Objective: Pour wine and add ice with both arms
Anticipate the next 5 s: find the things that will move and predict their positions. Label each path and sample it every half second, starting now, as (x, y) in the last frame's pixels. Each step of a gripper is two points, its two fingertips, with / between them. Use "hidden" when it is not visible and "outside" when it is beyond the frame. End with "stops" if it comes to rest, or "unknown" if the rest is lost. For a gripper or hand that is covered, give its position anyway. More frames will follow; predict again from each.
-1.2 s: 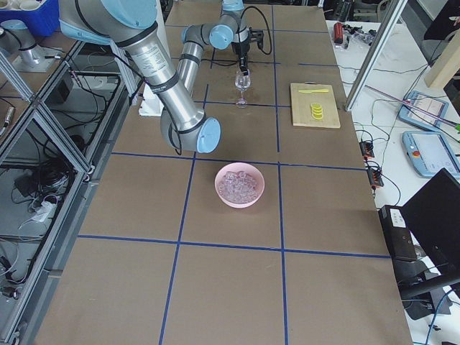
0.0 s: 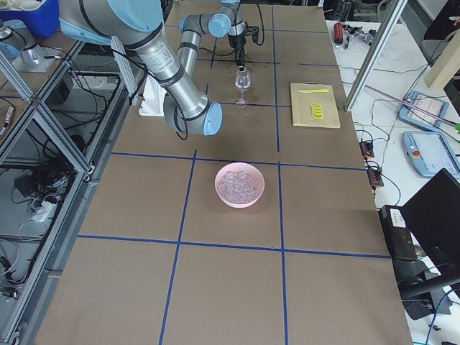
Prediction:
robot's right gripper: (243, 68)/(242, 72) (242, 62)/(241, 72) (248, 65)/(248, 76) (262, 87)/(265, 99) (276, 138)/(284, 153) (274, 199)/(283, 220) (239, 241)/(245, 266) (234, 246)/(239, 272) (236, 241)/(240, 267) (239, 235)/(242, 261) (240, 235)/(243, 261)

